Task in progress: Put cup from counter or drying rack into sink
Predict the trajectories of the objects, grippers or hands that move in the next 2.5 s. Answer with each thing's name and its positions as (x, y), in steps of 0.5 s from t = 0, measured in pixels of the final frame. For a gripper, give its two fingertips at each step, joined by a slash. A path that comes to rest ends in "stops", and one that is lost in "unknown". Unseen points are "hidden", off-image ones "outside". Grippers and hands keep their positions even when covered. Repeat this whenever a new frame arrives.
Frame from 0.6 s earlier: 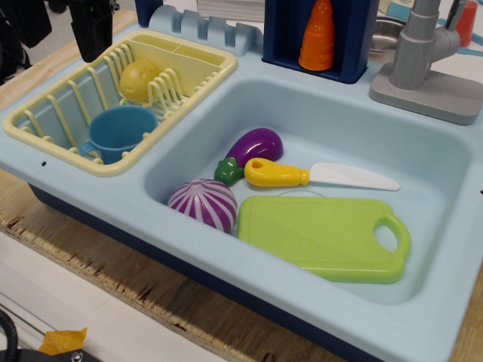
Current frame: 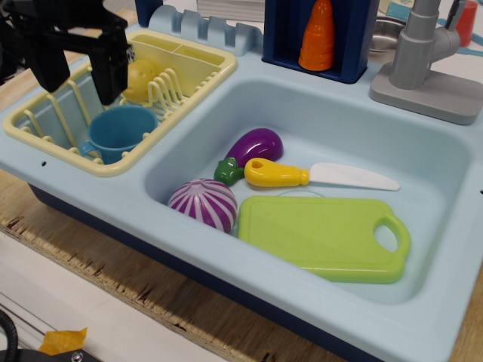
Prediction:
blue cup: (122, 137) (122, 137) (120, 127) (132, 107) (215, 103) (281, 100)
black robot gripper: (53, 90)/(109, 103) (71, 124)/(118, 136) (83, 127)/(110, 133) (94, 101)/(112, 106) (173, 98)/(192, 103) (237, 96)/(257, 101)

